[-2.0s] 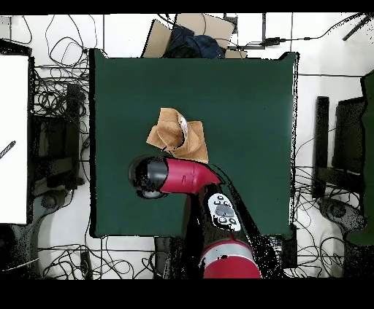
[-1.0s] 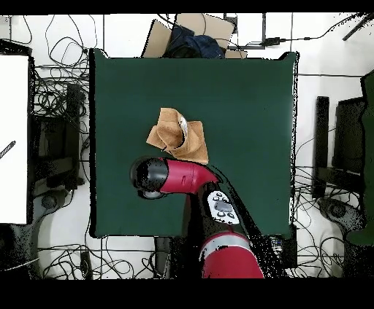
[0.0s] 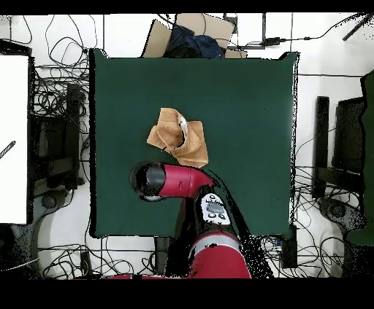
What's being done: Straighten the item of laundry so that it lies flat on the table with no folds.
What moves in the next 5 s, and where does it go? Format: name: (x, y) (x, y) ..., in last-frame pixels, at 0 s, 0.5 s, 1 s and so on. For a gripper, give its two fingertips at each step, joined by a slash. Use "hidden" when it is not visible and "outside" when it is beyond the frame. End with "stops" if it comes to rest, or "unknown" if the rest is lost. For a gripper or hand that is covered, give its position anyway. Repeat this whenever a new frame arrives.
gripper: (150, 182)/(162, 182) (152, 182)/(163, 182) (154, 177)/(166, 177) (155, 170)/(166, 170) (155, 170)/(166, 170) (156, 168)/(167, 168) (157, 167)/(168, 167) (157, 167)/(168, 168) (158, 167)/(168, 167) (158, 169)/(168, 170) (158, 171)/(168, 171)

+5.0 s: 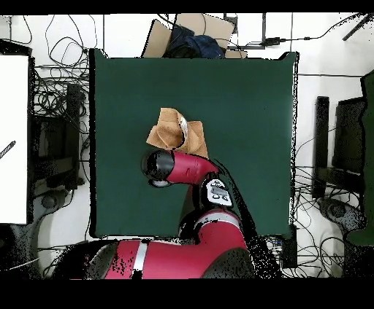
gripper: (158, 171)/(168, 171) (157, 169)/(167, 170) (155, 163)/(166, 163) (154, 161)/(165, 161) (152, 163)/(163, 163) (152, 159)/(163, 160) (152, 155)/(163, 155) (147, 155)/(158, 155) (146, 159)/(157, 159) (145, 156)/(157, 157) (147, 151)/(159, 152)

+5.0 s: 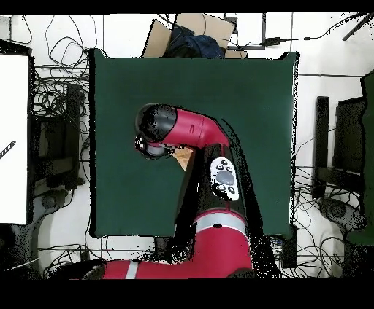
gripper: (148, 151)/(160, 151) (156, 148)/(168, 149) (157, 150)/(169, 152) (156, 154)/(168, 155) (156, 155)/(167, 156) (154, 157)/(165, 159) (154, 157)/(165, 159) (154, 153)/(165, 155) (154, 149)/(166, 150) stops

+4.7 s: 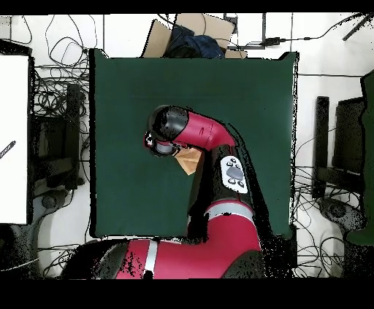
gripper: (154, 148)/(166, 149) (154, 148)/(166, 149) (155, 145)/(166, 147) (156, 145)/(167, 146) (158, 145)/(169, 146) (159, 143)/(171, 145) (160, 143)/(171, 145) (160, 142)/(171, 144) (160, 141)/(171, 143) (160, 141)/(172, 143) (165, 142)/(168, 142)

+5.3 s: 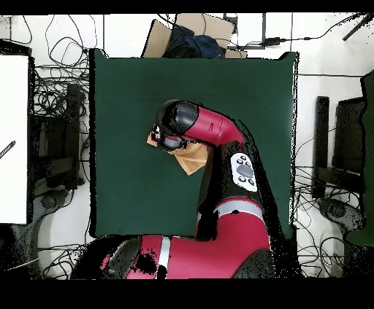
gripper: (167, 142)/(167, 142) (167, 142)/(167, 142) (166, 142)/(166, 142) (168, 135)/(168, 135) (173, 135)/(173, 135) (181, 146)/(181, 146) (180, 155)/(180, 155) (181, 158)/(181, 158) (186, 156)/(186, 156) (187, 152)/(187, 152) (183, 145)/(183, 145)

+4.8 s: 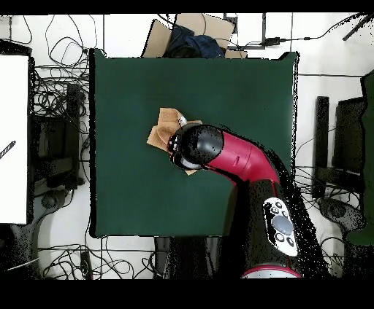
gripper: (186, 147)/(186, 147) (182, 145)/(182, 145) (182, 145)/(182, 145) (182, 145)/(182, 145) (181, 146)/(182, 146) (172, 147)/(184, 149) (172, 149)/(184, 150) (173, 151)/(185, 152) (172, 155)/(184, 156) (171, 155)/(183, 156) (166, 154)/(178, 154)

